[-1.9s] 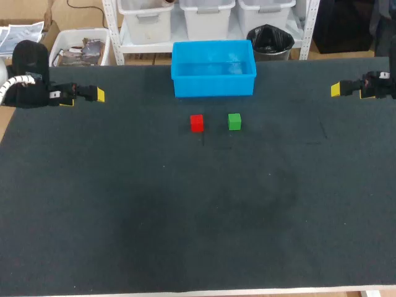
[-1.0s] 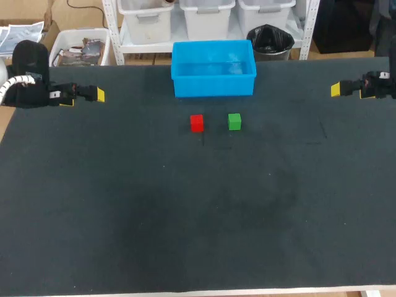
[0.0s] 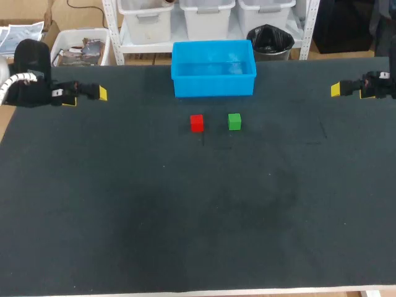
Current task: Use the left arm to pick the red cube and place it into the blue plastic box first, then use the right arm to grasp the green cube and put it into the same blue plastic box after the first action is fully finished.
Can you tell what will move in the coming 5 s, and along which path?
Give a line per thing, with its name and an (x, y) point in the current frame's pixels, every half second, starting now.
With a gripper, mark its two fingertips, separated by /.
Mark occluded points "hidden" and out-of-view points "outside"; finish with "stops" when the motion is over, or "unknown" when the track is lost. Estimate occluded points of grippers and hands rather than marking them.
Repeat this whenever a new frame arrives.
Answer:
robot's left gripper: (74, 101)/(103, 97) (94, 88)/(125, 84) (112, 85)/(147, 84) (131, 84)/(169, 83) (149, 84)/(188, 82) (162, 86)/(200, 85) (170, 94)/(207, 92) (175, 91)/(210, 87) (174, 91)/(210, 87) (172, 100)/(207, 97) (176, 111)/(210, 109)

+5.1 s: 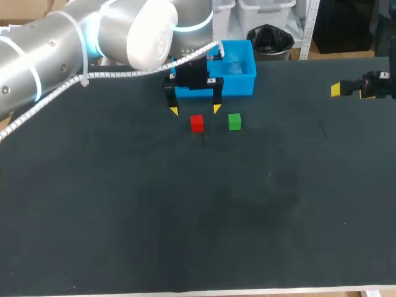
red cube: (197, 123) (197, 123) (197, 123) (196, 124) (196, 105) (192, 90) (188, 73) (187, 61) (193, 47) (196, 47) (197, 63)
robot's left gripper: (177, 113)/(211, 111) (175, 123)/(208, 121) (176, 126)/(209, 124) (183, 128)/(201, 127) (188, 110)/(199, 110) (185, 93)/(197, 93) (182, 77)/(194, 75) (182, 65)/(193, 62) (188, 50)/(199, 47) stops

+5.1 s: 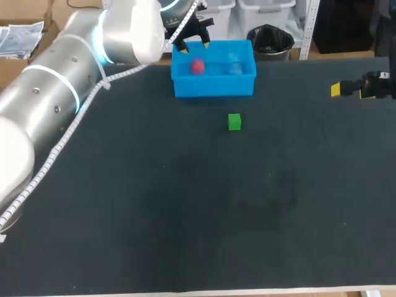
robot's left gripper: (187, 51)/(202, 46) (178, 54)/(208, 46) (169, 55)/(199, 48) (153, 71)/(184, 65) (146, 78)/(176, 77) (139, 82)/(165, 89) (129, 83)/(151, 96) (127, 92)/(143, 110) (126, 95)/(142, 113) stops
robot's right gripper: (333, 92)/(361, 94) (333, 92)/(361, 94) (333, 92)/(361, 94) (333, 92)/(361, 94) (333, 92)/(361, 94) (333, 92)/(361, 94) (333, 92)/(361, 94) (333, 92)/(361, 94) (333, 92)/(361, 94) (333, 92)/(361, 94) (341, 103)/(368, 103)

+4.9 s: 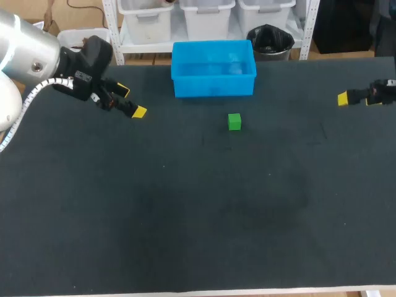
robot's right gripper: (340, 101)/(368, 101) (337, 101)/(364, 100) (304, 94)/(333, 93) (278, 90)/(311, 89) (259, 88)/(295, 85) (241, 86)/(277, 82) (232, 85)/(268, 80) (223, 88)/(259, 85) (219, 88)/(255, 86) stops

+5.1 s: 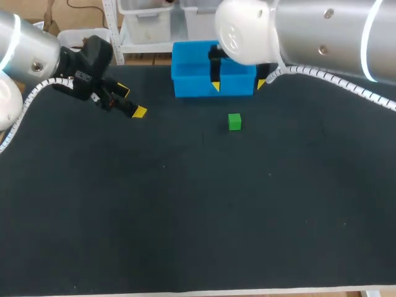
green cube: (235, 122) (235, 122) (235, 122) (235, 122) (235, 122) (235, 122) (235, 122) (241, 108) (246, 85) (247, 66) (248, 49)
robot's right gripper: (220, 89)/(256, 87) (221, 96)/(256, 93) (219, 107)/(253, 104) (217, 120)/(250, 116) (217, 124)/(250, 120) (218, 126)/(251, 123) (228, 128)/(243, 126) (236, 116)/(248, 115) (240, 91)/(252, 91) (239, 72)/(252, 72) (240, 54)/(252, 54)

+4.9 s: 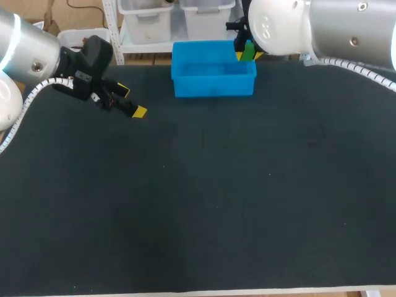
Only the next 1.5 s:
green cube: (248, 52) (247, 35) (245, 29) (243, 27)
robot's right gripper: (240, 58)/(252, 58) (239, 40)/(251, 39) (234, 29)/(245, 29) (233, 33)/(242, 33)

